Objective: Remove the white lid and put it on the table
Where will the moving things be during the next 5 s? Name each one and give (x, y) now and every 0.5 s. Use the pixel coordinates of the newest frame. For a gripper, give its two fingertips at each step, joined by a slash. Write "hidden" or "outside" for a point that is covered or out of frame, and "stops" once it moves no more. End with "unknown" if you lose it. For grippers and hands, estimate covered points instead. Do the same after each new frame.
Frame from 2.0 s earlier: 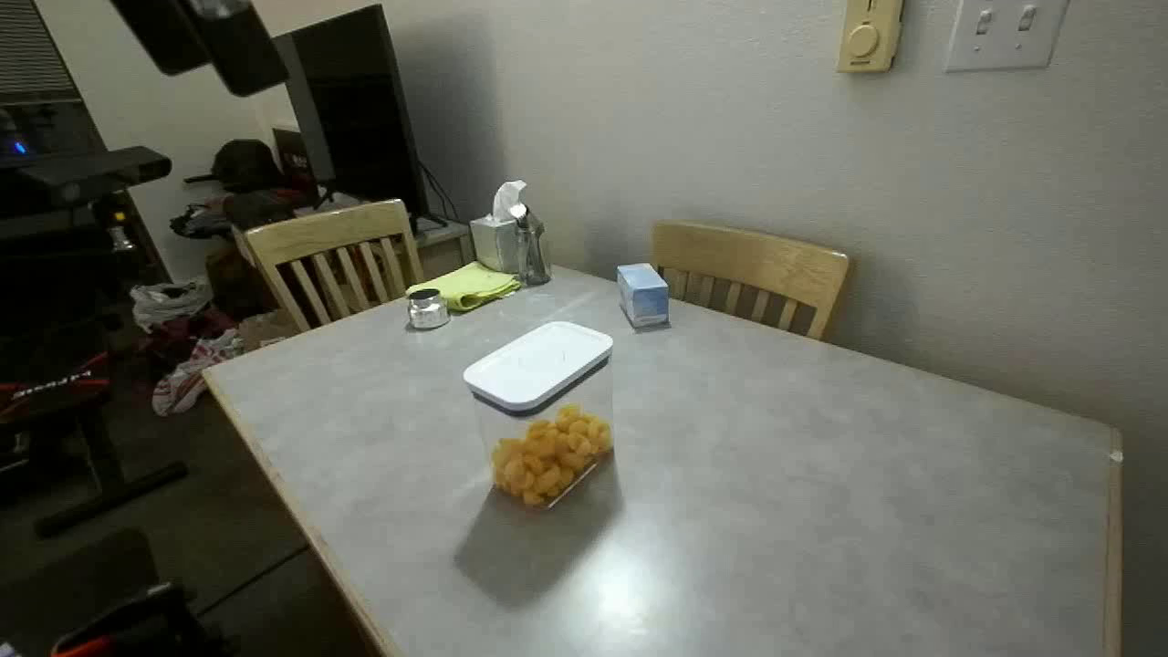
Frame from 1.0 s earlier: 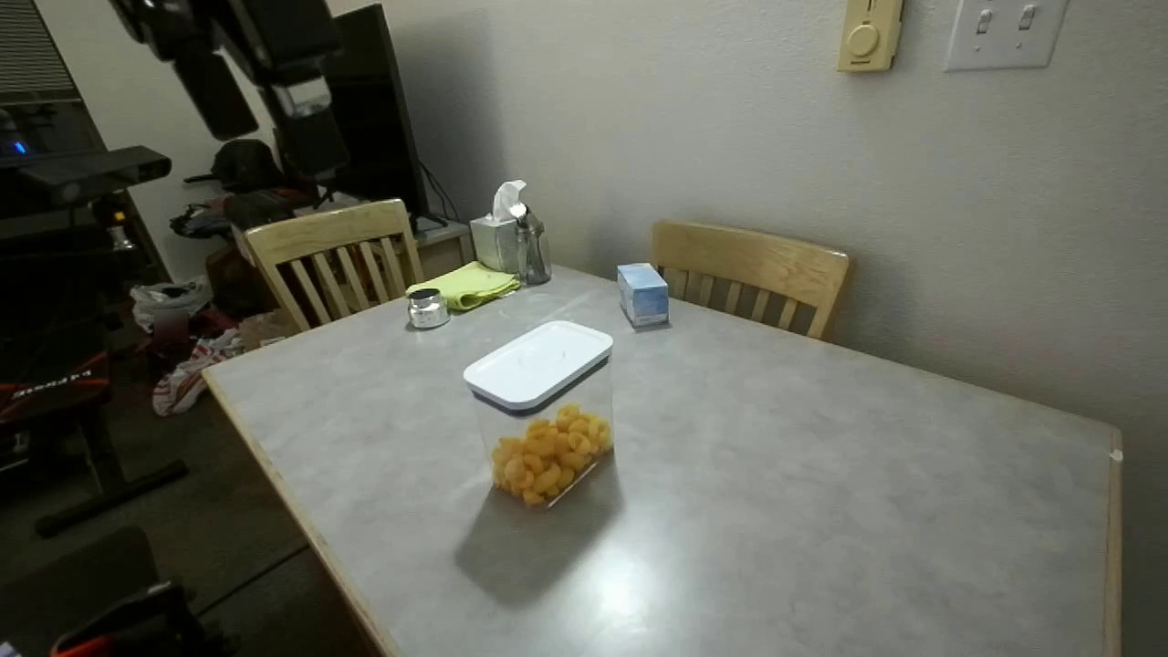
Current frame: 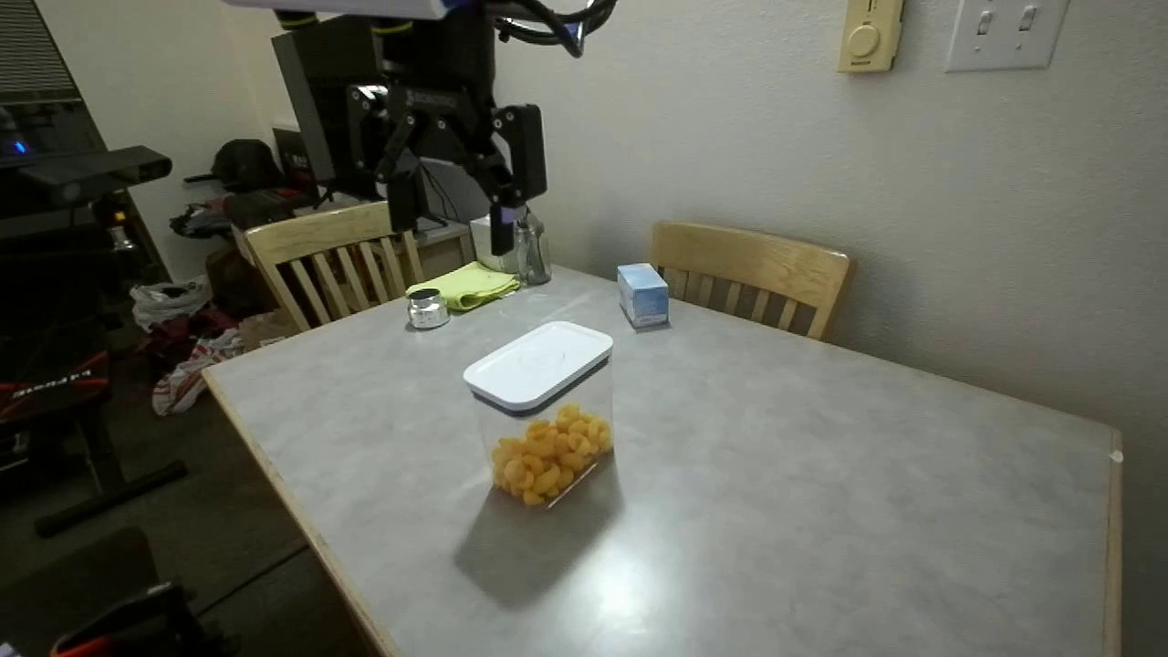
gripper: (503, 251)/(410, 232) (547, 290)/(460, 271) (550, 325)/(469, 303) (534, 324)/(465, 300) (526, 331)/(468, 308) (505, 351)/(482, 340) (479, 354)/(478, 354) (435, 361)/(434, 361) (446, 346)/(445, 346) (472, 323)/(471, 323) (488, 328)/(487, 327)

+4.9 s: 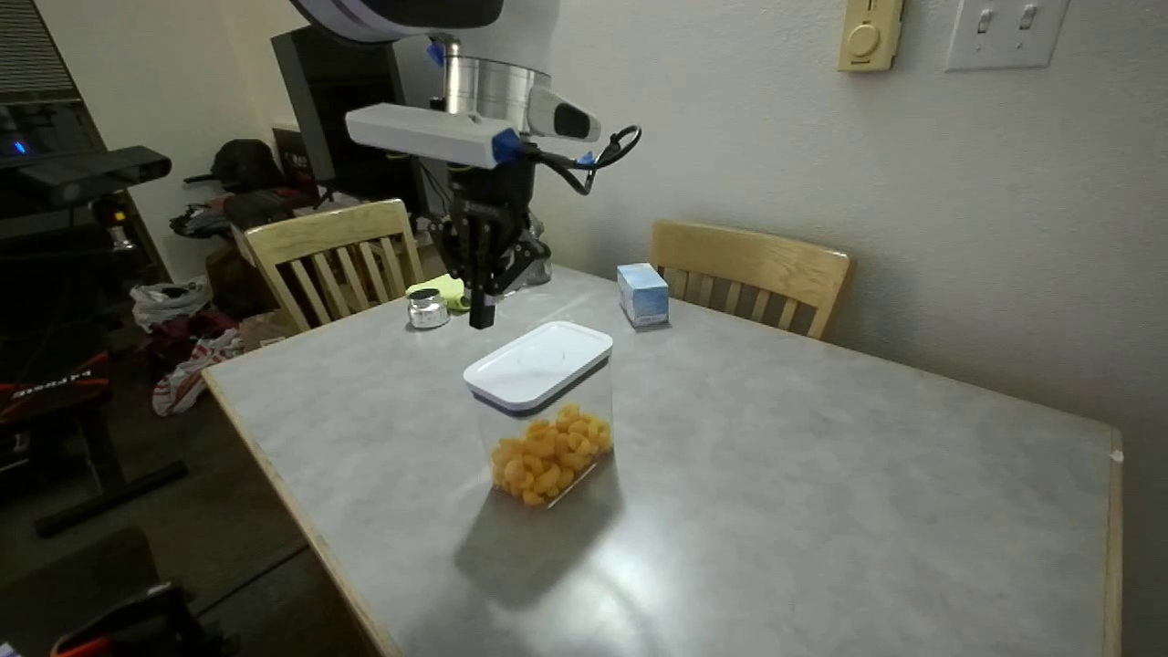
gripper: (484, 327)/(484, 326) (511, 340)/(510, 340) (536, 362)/(535, 362) (543, 362)/(542, 362) (549, 357)/(548, 357) (549, 358)/(548, 358) (548, 363)/(547, 363) (547, 360)/(547, 359) (553, 336)/(524, 333) (560, 335)/(492, 324) (566, 343)/(494, 327)

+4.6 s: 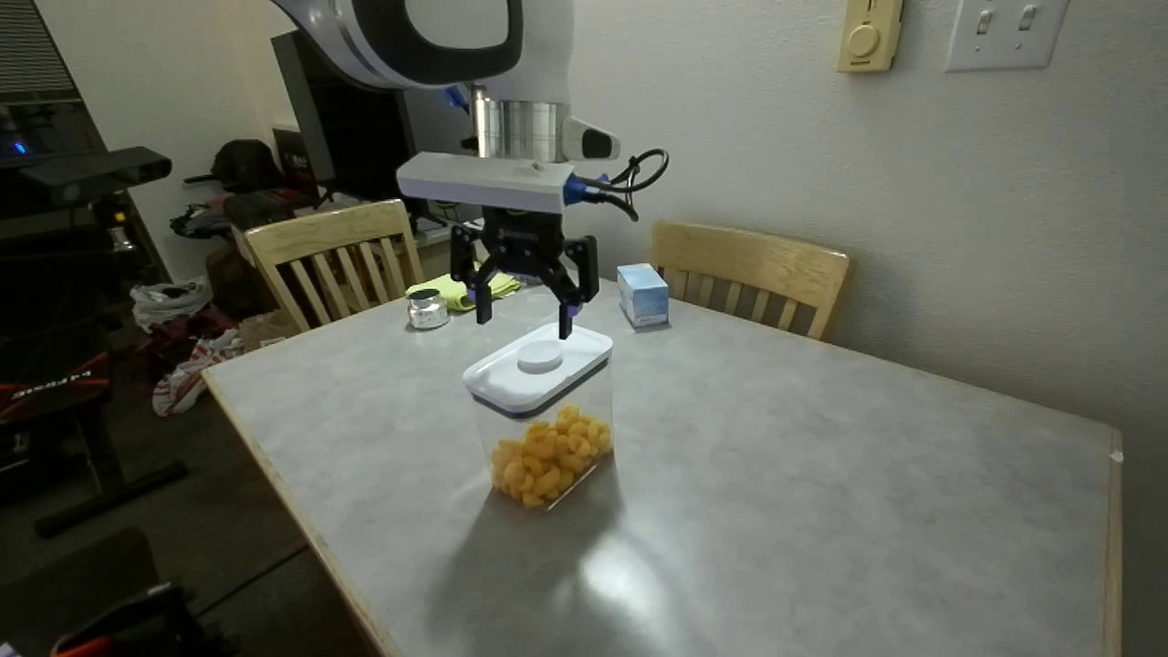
white lid: (538, 367) (538, 367) (538, 367) (538, 367) (539, 368) (541, 367) (543, 365) (541, 347) (525, 313) (488, 302) (460, 305)
gripper: (563, 335)/(489, 323) (564, 345)/(494, 328) (554, 360)/(493, 335) (556, 364)/(507, 343) (565, 366)/(521, 348) (567, 363)/(530, 348) (566, 362)/(532, 348) (567, 339)/(534, 327) (551, 302)/(516, 291) (515, 292)/(483, 282) (482, 296)/(456, 286)

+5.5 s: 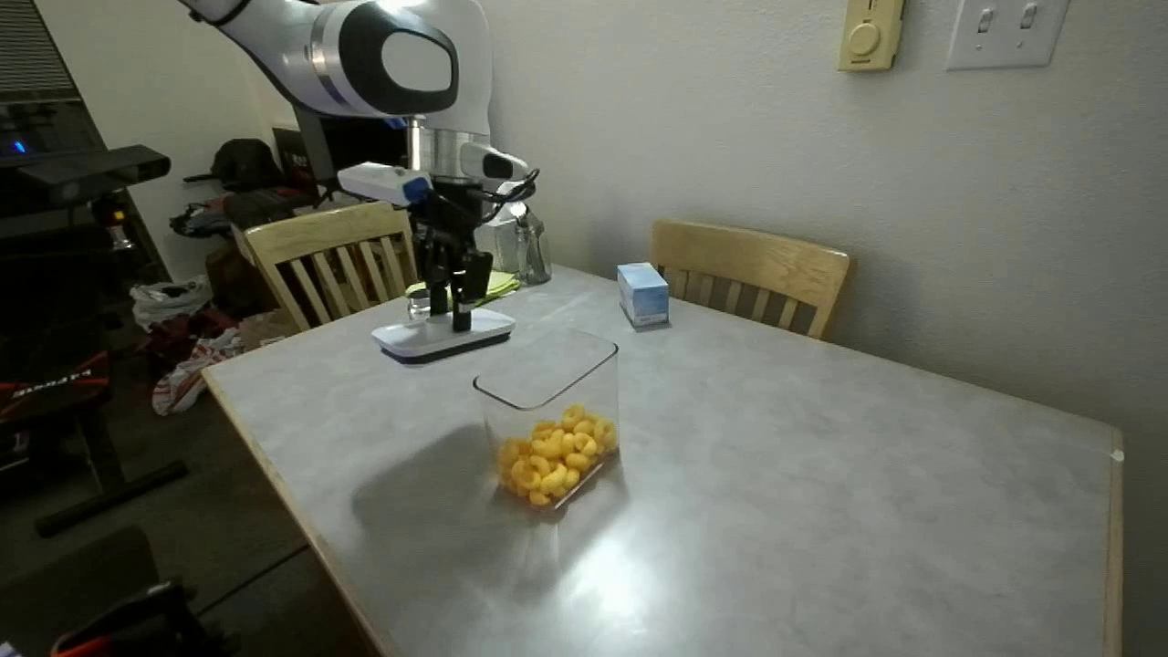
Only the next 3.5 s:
white lid: (443, 334) (437, 363) (449, 391) (464, 408) (470, 411) stops
gripper: (462, 329)/(441, 318) (453, 357)/(433, 346) (465, 384)/(446, 372) (480, 401)/(461, 388) (491, 404)/(465, 387) (494, 397)/(459, 375) (478, 351)/(438, 332) (449, 301)/(401, 285)

